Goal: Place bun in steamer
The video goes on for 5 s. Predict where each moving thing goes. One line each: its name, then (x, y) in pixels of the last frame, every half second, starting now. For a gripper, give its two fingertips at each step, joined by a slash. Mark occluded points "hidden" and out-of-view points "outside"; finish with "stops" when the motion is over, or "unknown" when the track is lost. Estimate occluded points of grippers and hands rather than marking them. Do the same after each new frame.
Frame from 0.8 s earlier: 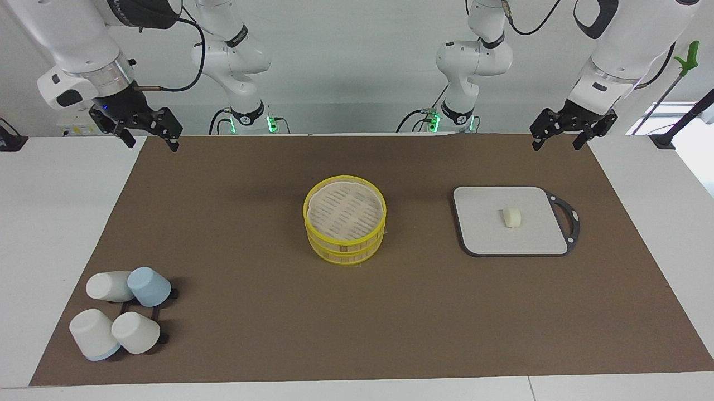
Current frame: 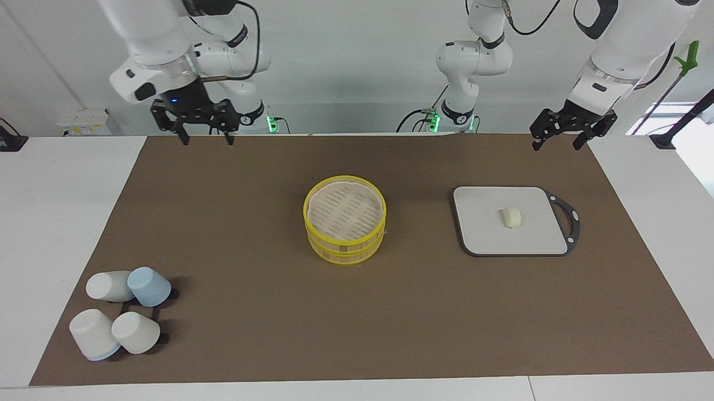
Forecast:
small white bun: (511, 217) (511, 217) (512, 218) (514, 219) (515, 220) (520, 212) (518, 192) (512, 182) (452, 188) (372, 206) (351, 218)
yellow-rimmed woven steamer lid: (345, 212) (345, 212) (345, 212) (345, 212) (345, 212) (345, 212) (344, 212) (335, 206) (270, 207) (206, 208) (201, 206)
robot's left gripper: (538, 149)/(575, 147) (527, 192)/(558, 189) (506, 216)/(535, 215) (503, 218)/(529, 217) (512, 220)/(516, 220) (518, 214)/(523, 214) (510, 190)/(516, 189) (509, 183)/(515, 182) (459, 187)/(464, 186) (357, 206)/(362, 205) (342, 225)/(354, 221)
robot's right gripper: (208, 140)/(249, 141) (359, 165)/(396, 166) (375, 184)/(407, 184) (368, 191)/(398, 190) (369, 200)/(395, 196) (373, 203)/(388, 201) (379, 205)/(383, 204) (375, 202)/(378, 202) (305, 195)/(308, 194) (244, 193)/(248, 192) (249, 194)/(253, 193)

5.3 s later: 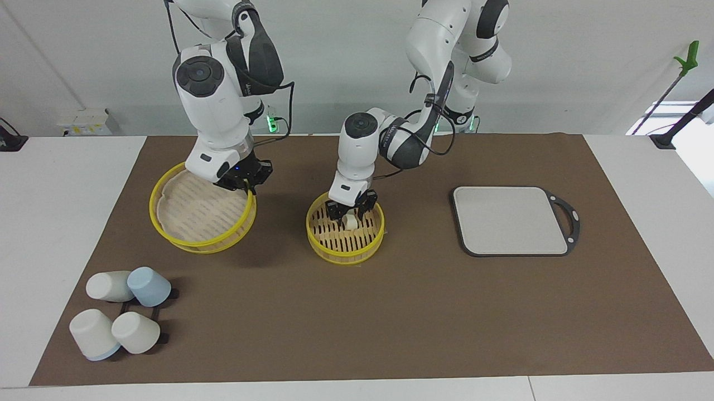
yellow-rimmed woven steamer lid: (203, 207) (246, 203) (336, 198) (347, 212) stops
robot's left gripper: (337, 224)/(361, 217) (398, 197)/(427, 186) (500, 168)/(532, 161) (521, 160)/(556, 157) (527, 145)/(563, 142) (530, 149)/(566, 146) (531, 153)/(567, 150) stops
robot's right gripper: (249, 193)/(253, 193) (292, 190)/(295, 189) (383, 197)/(386, 197) (384, 209)/(387, 208) (381, 209)/(384, 209) (372, 206)/(394, 203) (286, 185)/(325, 186) (214, 143)/(254, 145) (197, 145)/(237, 146) (184, 145)/(225, 148) (158, 149)/(199, 151)

